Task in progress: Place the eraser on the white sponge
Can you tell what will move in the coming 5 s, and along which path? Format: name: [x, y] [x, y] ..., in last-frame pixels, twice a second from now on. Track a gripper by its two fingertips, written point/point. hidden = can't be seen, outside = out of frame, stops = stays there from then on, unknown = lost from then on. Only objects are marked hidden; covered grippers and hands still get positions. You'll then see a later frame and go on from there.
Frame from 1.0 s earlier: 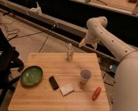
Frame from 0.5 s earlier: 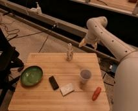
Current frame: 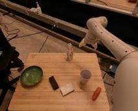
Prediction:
robot's right gripper: [94, 51]/[80, 48] [94, 51]/[80, 48] [94, 51]/[80, 48] [94, 51]/[80, 48] [90, 55]/[76, 52] [83, 59]/[69, 56] [75, 64]/[61, 62] [73, 66]/[59, 65] [71, 68]/[57, 70] [62, 73]/[48, 78] [58, 80]/[45, 85]

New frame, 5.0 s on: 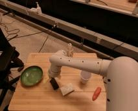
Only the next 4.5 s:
black eraser: [54, 83] [54, 83] [54, 83] [56, 80] [58, 77] [61, 74] [70, 80] [71, 88] [68, 89] [66, 88]
robot's right gripper: [58, 80]/[45, 85] [58, 84]/[45, 88] [57, 84]/[47, 87] [54, 85]/[52, 86] [55, 80]/[54, 80] [62, 76]/[62, 76] [71, 82]/[71, 82] [72, 90]/[71, 90] [70, 91]/[67, 91] [72, 91]/[62, 91]

